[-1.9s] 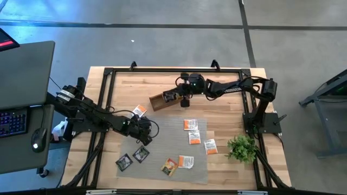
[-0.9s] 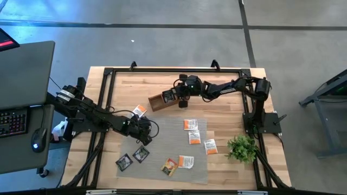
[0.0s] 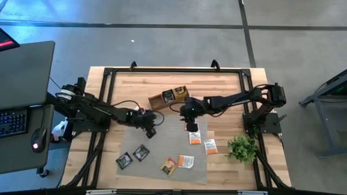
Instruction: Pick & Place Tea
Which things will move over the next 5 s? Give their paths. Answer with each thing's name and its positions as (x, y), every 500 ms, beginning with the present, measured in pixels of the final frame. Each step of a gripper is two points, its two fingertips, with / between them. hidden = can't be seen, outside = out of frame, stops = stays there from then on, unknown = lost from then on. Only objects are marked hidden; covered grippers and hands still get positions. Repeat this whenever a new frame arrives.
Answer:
robot's left gripper: (154, 123)/(156, 125) (144, 135)/(144, 138) (142, 140)/(142, 143) (145, 143)/(144, 146) (145, 142)/(144, 146) (146, 142)/(144, 149) (145, 142)/(143, 148) (145, 146)/(142, 151) (144, 145)/(142, 151) (142, 147)/(142, 147) (148, 131)/(148, 131)
robot's right gripper: (180, 120)/(180, 116) (170, 120)/(169, 115) stops

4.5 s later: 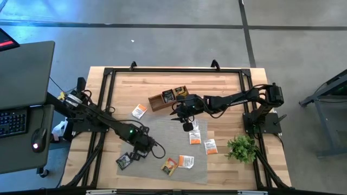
black tea packet: (140, 153) hidden hidden hidden hidden hidden hidden (169, 96) stops
robot's left gripper: (142, 147)/(142, 147) (148, 131)/(148, 131) (160, 94)/(160, 94) (166, 90)/(166, 90) (167, 92)/(167, 93) (166, 90)/(168, 94) (151, 87)/(153, 90) (134, 108)/(135, 111) (118, 121)/(120, 124) (128, 140)/(129, 142) (123, 149)/(126, 154)
robot's right gripper: (171, 120)/(170, 115) (172, 118)/(171, 114) (190, 110)/(190, 106) (196, 103)/(196, 99) (194, 103)/(194, 99) (194, 103)/(194, 99) (193, 102)/(193, 98) (191, 100)/(192, 96) stops

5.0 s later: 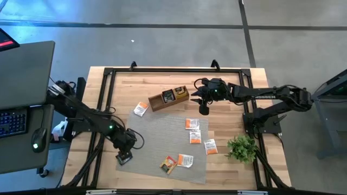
black tea packet: (124, 157) (125, 157) (126, 156) (127, 156) (128, 157) (133, 148) (149, 127) (151, 125) (152, 124) (152, 123) (154, 118)
robot's left gripper: (123, 149)/(126, 154) (121, 151)/(123, 157) (121, 151)/(121, 151) (125, 150)/(125, 150) (127, 151)/(127, 151) (136, 139)/(136, 139) (144, 122)/(144, 123) (148, 121)/(148, 121) (150, 120)/(150, 120) (150, 119)/(150, 119) (149, 117)/(152, 120)
robot's right gripper: (190, 99)/(191, 95) (190, 99)/(191, 95) (190, 99)/(190, 95) (190, 99)/(190, 95) (188, 101)/(188, 96) (171, 111)/(171, 108) (158, 121)/(158, 118) (155, 120)/(155, 117) (154, 122)/(155, 119) (155, 121)/(155, 121) (157, 118)/(157, 117)

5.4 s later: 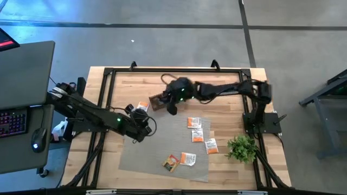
black tea packet: (157, 101) (170, 93) (169, 96) (169, 96) (169, 95) (165, 93) (163, 91) (166, 91) (168, 94) stops
robot's left gripper: (146, 112)/(150, 117) (143, 97)/(147, 102) (160, 96)/(163, 101) (164, 95)/(166, 101) (165, 95)/(165, 95) (161, 94)/(162, 94) (160, 92)/(160, 92) (163, 90)/(163, 90) (164, 93)/(164, 93) (165, 93)/(165, 95) (166, 91)/(167, 94)
robot's right gripper: (160, 100)/(160, 100) (175, 92)/(175, 92) (173, 96)/(173, 96) (173, 95)/(173, 95) (173, 96)/(173, 95) (173, 97)/(173, 95) (176, 111)/(176, 109) (179, 117)/(179, 115) (179, 118)/(179, 115) (179, 118)/(179, 115) (178, 114)/(178, 112)

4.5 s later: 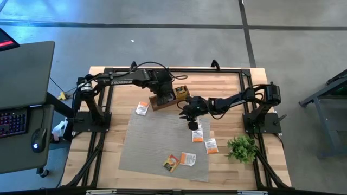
robot's left gripper: (165, 93)/(165, 95) (166, 91)/(167, 94) (154, 84)/(155, 84) (147, 89)/(147, 89) stops
robot's right gripper: (179, 118)/(179, 115) (178, 114)/(178, 112) (175, 102)/(175, 101) (171, 100)/(171, 100) (171, 95)/(171, 95) (171, 97)/(171, 97) (178, 102)/(178, 102) (189, 115)/(190, 111) (198, 122)/(199, 118) (198, 120)/(199, 117) (198, 118)/(198, 118)

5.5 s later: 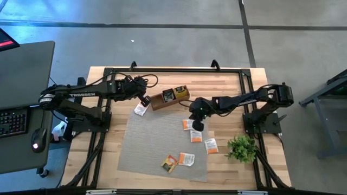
white and orange tea packet: (189, 124) (189, 124) (188, 125) (187, 123) hidden hidden hidden hidden hidden hidden (157, 102)
robot's left gripper: (146, 88)/(146, 89) (145, 89)/(146, 89) (145, 88)/(146, 89) (145, 88)/(146, 89) (147, 91)/(147, 91) (148, 97)/(148, 97) (140, 91)/(140, 91) stops
robot's right gripper: (189, 119)/(189, 119) (192, 118)/(193, 115) (191, 123)/(193, 119) (192, 120)/(192, 120) (185, 118)/(185, 117) (167, 104)/(167, 104) (156, 95)/(156, 95) (155, 97)/(155, 97) (154, 98)/(153, 97) (159, 91)/(158, 88) (158, 106)/(158, 106)

